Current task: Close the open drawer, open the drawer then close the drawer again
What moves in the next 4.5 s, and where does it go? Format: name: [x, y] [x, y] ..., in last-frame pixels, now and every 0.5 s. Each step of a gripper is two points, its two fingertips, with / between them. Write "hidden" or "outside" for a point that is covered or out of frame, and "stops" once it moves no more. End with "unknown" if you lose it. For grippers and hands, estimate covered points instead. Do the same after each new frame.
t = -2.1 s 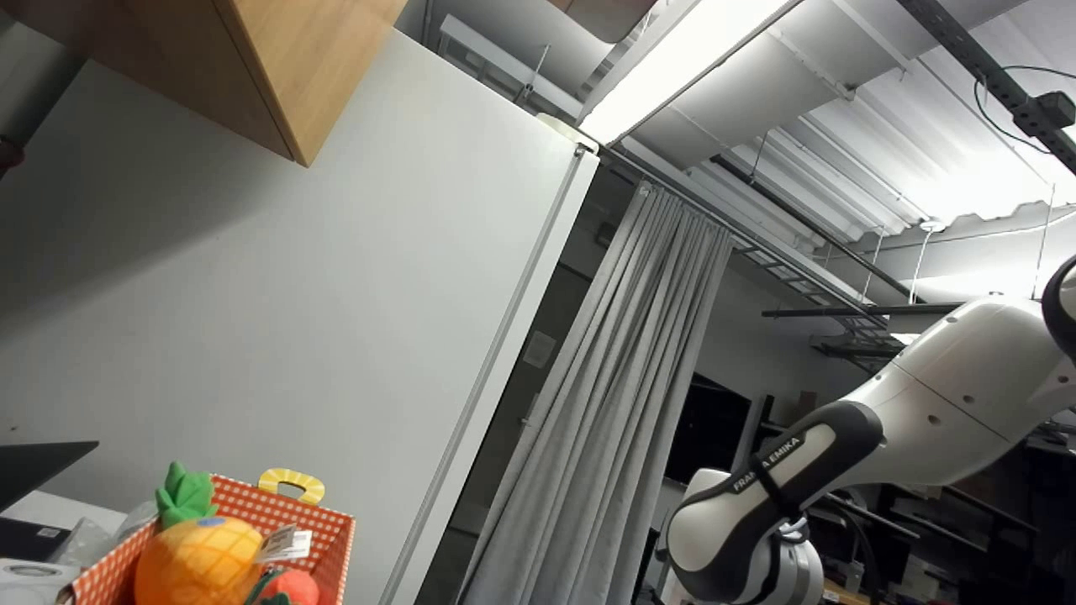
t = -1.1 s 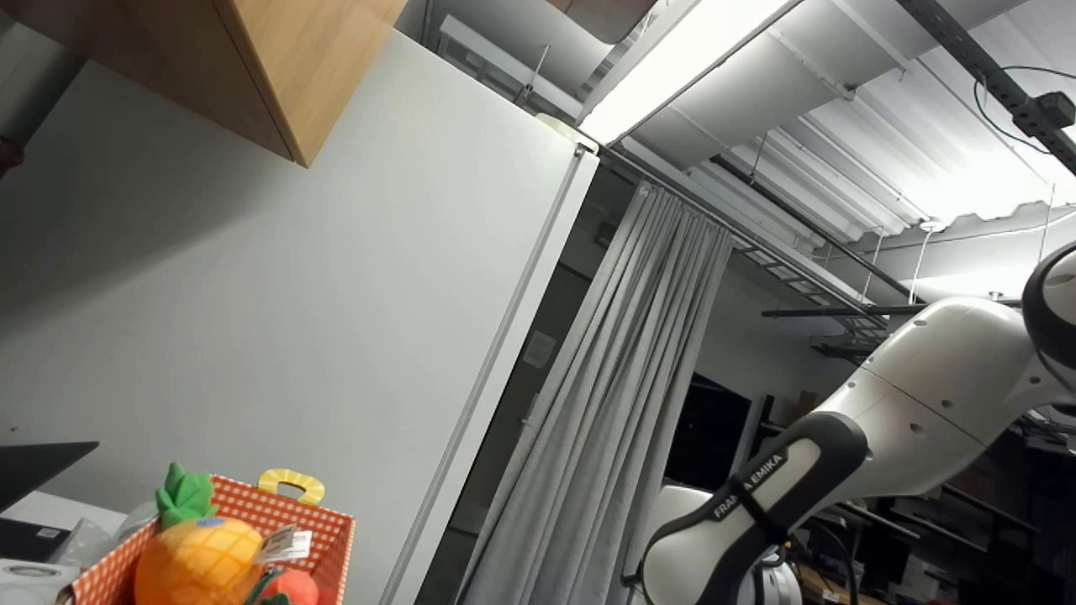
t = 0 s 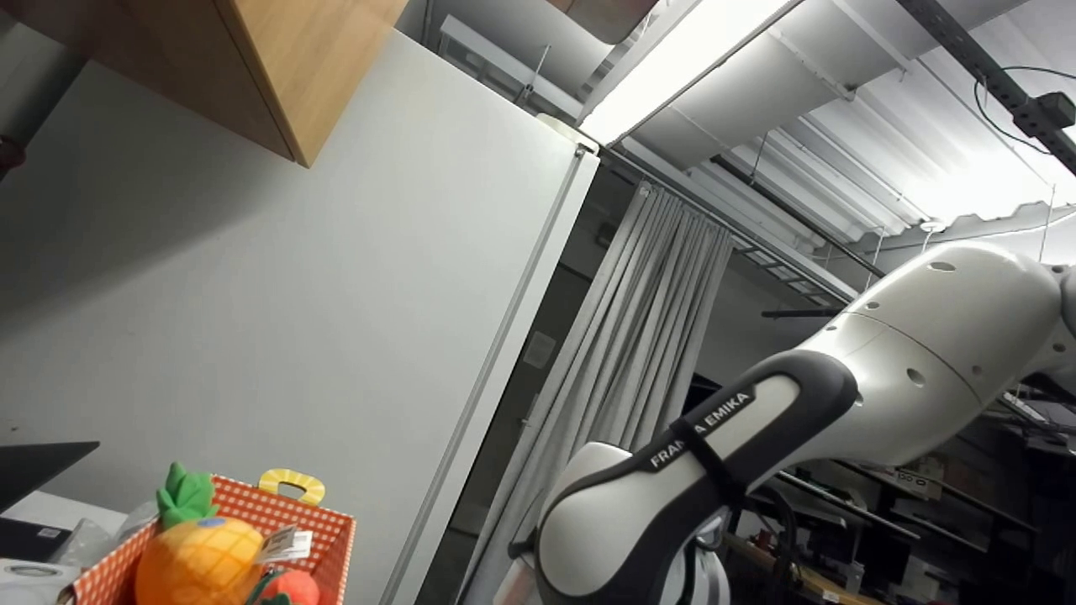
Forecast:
gripper: outside outside outside outside [546, 603]/[546, 603] [557, 603]/[557, 603] outside/[552, 601] outside/[551, 581] outside/[561, 584] outside/[564, 583]

